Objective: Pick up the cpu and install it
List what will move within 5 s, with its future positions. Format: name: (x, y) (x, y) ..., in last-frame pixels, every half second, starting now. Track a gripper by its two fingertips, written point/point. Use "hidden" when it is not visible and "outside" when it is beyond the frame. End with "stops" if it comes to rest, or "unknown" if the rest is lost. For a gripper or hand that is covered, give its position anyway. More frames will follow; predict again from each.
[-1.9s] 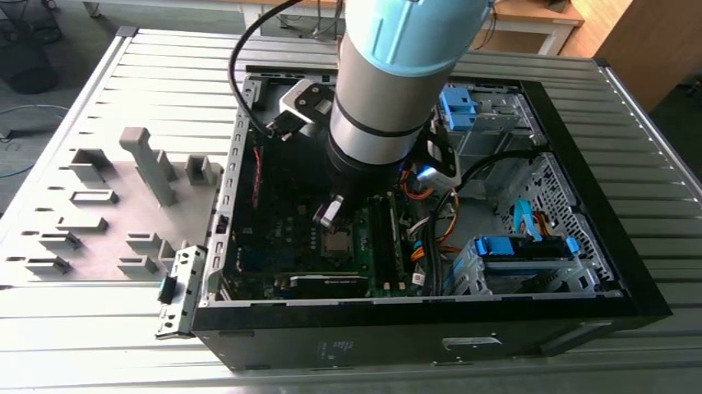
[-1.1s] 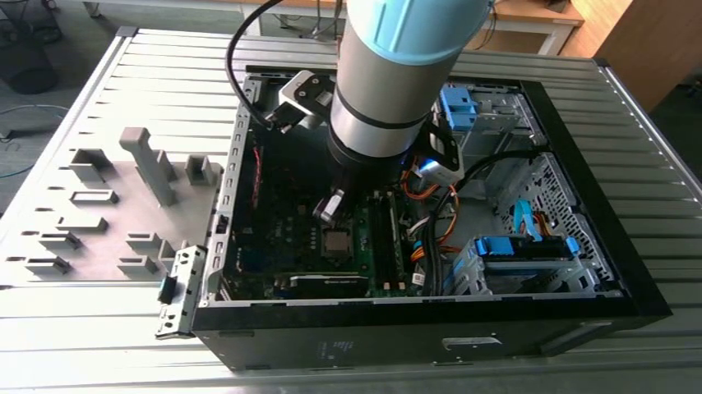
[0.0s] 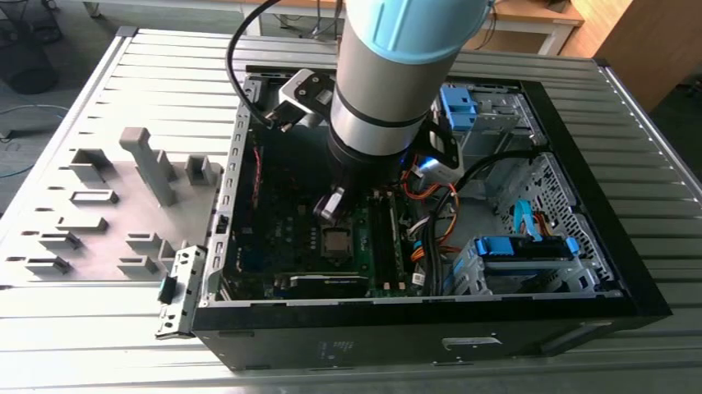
gripper: (350, 210)/(350, 210) (351, 208)/(350, 208) (352, 207)/(352, 207) (355, 205)/(355, 206) (358, 205)/(357, 205) (358, 204)/(358, 205) (358, 202)/(358, 202) (358, 194)/(358, 195) (358, 190)/(358, 190) (358, 186)/(358, 186) (359, 183)/(359, 183)

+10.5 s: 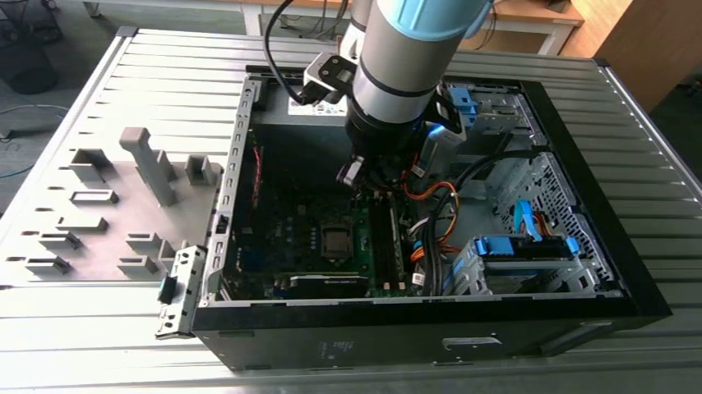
gripper: (361, 180)/(361, 181) (361, 182)/(361, 182) (361, 183)/(361, 183) (361, 183)/(361, 184) (361, 184)/(361, 185) (361, 187)/(361, 187) (361, 190)/(361, 190) (361, 193)/(360, 194) (360, 196)/(360, 197) stops

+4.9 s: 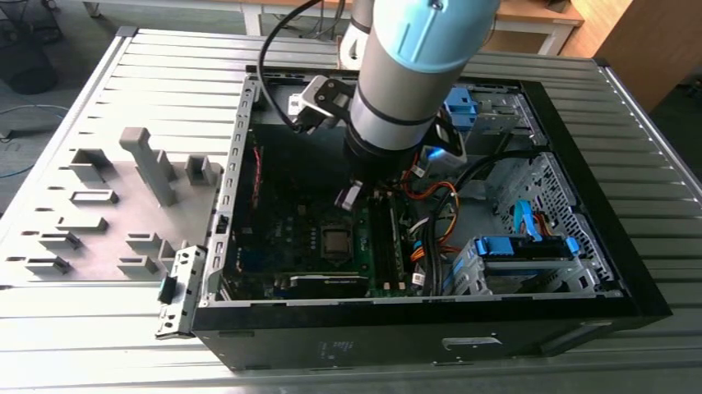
gripper: (360, 201)/(360, 201) (360, 203)/(360, 204) (360, 206)/(360, 206) (360, 208)/(360, 209) (360, 209)/(360, 209) (360, 209)/(360, 210) (360, 212)/(359, 213) (359, 216)/(359, 217) (359, 221)/(359, 221) (359, 227)/(359, 227) (359, 232)/(359, 232)

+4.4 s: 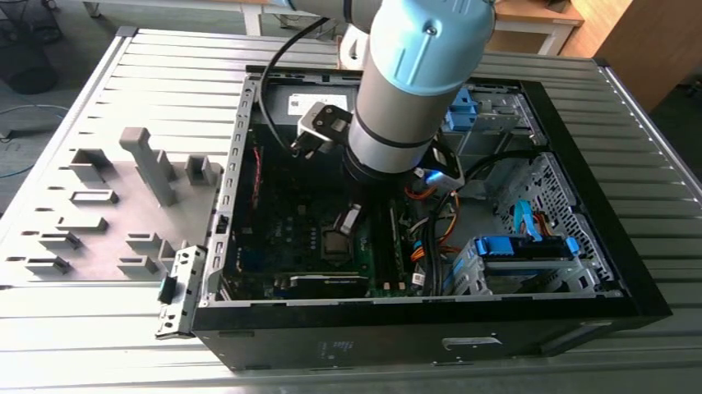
gripper: (359, 226)/(359, 226) (359, 231)/(359, 232) (359, 235)/(359, 235) (359, 238)/(359, 239) (359, 241)/(359, 241) (359, 243)/(359, 243) stops

